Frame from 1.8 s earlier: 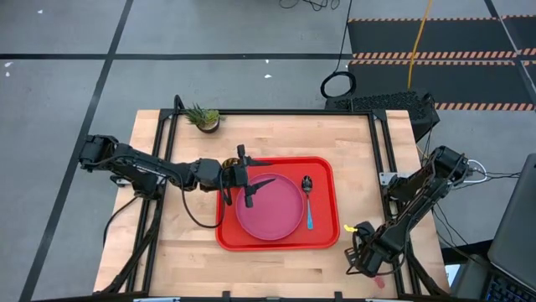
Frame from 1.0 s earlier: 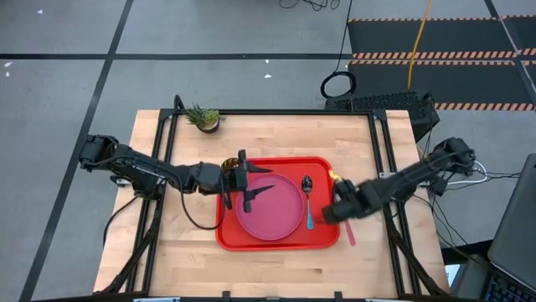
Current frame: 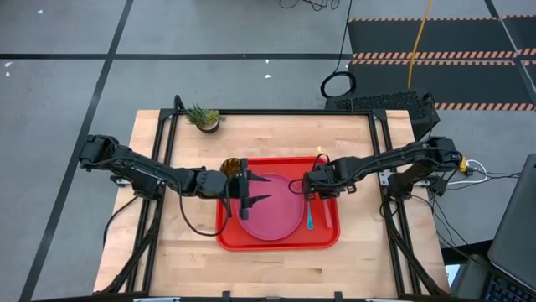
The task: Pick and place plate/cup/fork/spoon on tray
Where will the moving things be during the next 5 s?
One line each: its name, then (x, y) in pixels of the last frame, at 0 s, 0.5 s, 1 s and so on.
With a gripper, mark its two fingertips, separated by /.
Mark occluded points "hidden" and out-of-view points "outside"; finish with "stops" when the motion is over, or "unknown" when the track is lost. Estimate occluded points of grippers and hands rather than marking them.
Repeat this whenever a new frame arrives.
robot's right gripper: (323, 195)/(323, 195) (322, 194)/(322, 194) (320, 196)/(320, 196) (320, 196)/(321, 196) (319, 197)/(319, 197) (319, 197)/(321, 197) (318, 197)/(322, 197) (318, 198)/(322, 198) (320, 199)/(324, 199) (327, 190)/(331, 189) (336, 169)/(339, 166)

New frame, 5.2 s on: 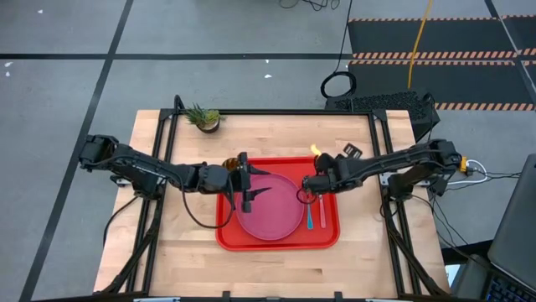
robot's left gripper: (270, 174)/(271, 188) (270, 175)/(271, 189) (266, 175)/(267, 189) (264, 174)/(265, 188) (264, 174)/(265, 189) (264, 175)/(265, 189) (264, 175)/(265, 189) (259, 163)/(262, 178) (223, 147)/(227, 160) (216, 151)/(221, 162) (208, 153)/(211, 161)
robot's right gripper: (335, 163)/(337, 159) (327, 147)/(330, 144) (322, 147)/(323, 144) (321, 151)/(322, 148) (321, 156)/(322, 153) (324, 159)/(325, 156) (324, 160)/(326, 157) (331, 136)/(334, 133) (329, 141)/(330, 137) (339, 160)/(339, 156) (342, 158)/(343, 154)

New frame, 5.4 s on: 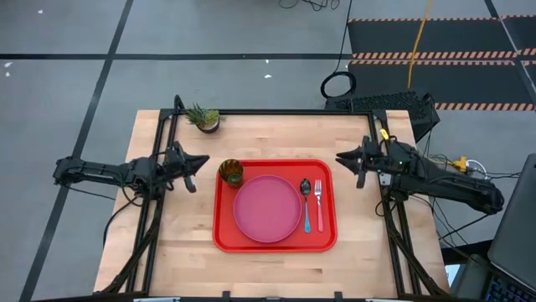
robot's left gripper: (210, 157)/(210, 157) (208, 159)/(208, 160) (207, 167)/(207, 167) (207, 175)/(207, 175) (210, 180)/(210, 180) (211, 175)/(211, 176) (211, 173)/(211, 174) stops
robot's right gripper: (336, 158)/(337, 155) (334, 166)/(334, 162) (334, 168)/(334, 165) (333, 170)/(333, 166) (334, 177)/(334, 174) (334, 169)/(334, 169) (334, 168)/(334, 168) (333, 171)/(333, 171) stops

